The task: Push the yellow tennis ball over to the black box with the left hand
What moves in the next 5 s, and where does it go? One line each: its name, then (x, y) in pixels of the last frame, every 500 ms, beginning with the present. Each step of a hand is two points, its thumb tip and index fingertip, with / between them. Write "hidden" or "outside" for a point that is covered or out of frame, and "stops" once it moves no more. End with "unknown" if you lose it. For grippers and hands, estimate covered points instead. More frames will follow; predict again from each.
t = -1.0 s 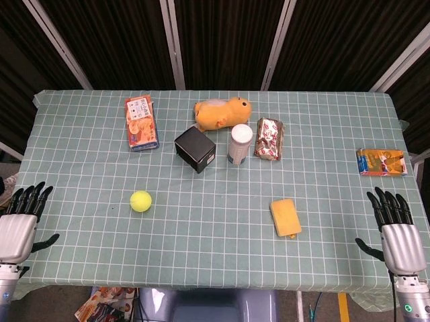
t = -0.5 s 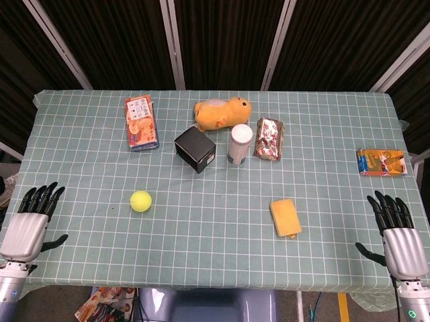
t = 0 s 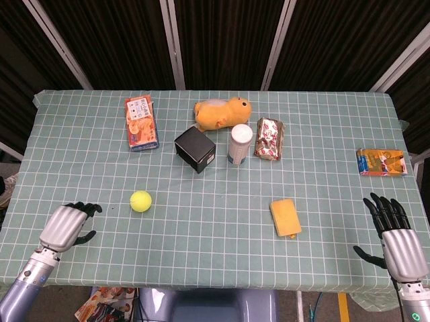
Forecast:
yellow tennis ball: (140, 201) (140, 201) (140, 201) (142, 200) (149, 197) (158, 196) (162, 197) (163, 196) (163, 188) (163, 184) (164, 180)
left robot hand: (95, 232)/(101, 211) (111, 225)/(114, 220) (120, 222)/(124, 218) (123, 217)/(128, 212) (130, 214)/(135, 208) (139, 214)/(144, 207) (147, 219)/(153, 212) (151, 221)/(158, 213) (154, 214)/(161, 204) (152, 209)/(159, 199) (151, 205)/(158, 195)
right robot hand: (354, 247)/(363, 199) (363, 248)/(375, 199) (365, 248)/(378, 199) (366, 247)/(380, 198) (367, 247)/(381, 198) (368, 247)/(383, 198) (369, 248)/(384, 198) stops

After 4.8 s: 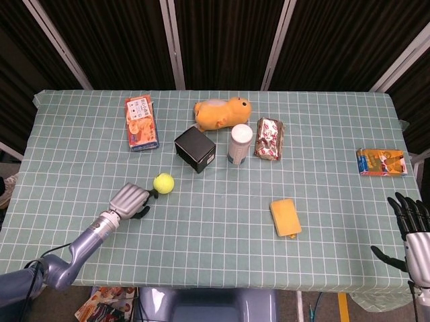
yellow tennis ball: (163, 183) (165, 176) (169, 167) (171, 162) (171, 158) (172, 154) (177, 151) (179, 150) (179, 150) (183, 148) hidden
left robot hand: (149, 207)/(157, 197) (153, 201)/(160, 191) (156, 192)/(163, 183) (160, 186)/(167, 177) (163, 183)/(171, 171) (166, 182)/(178, 166) (173, 182)/(184, 164) (170, 182)/(181, 165) (165, 177)/(175, 163) (168, 173)/(178, 159) (177, 171)/(186, 154)

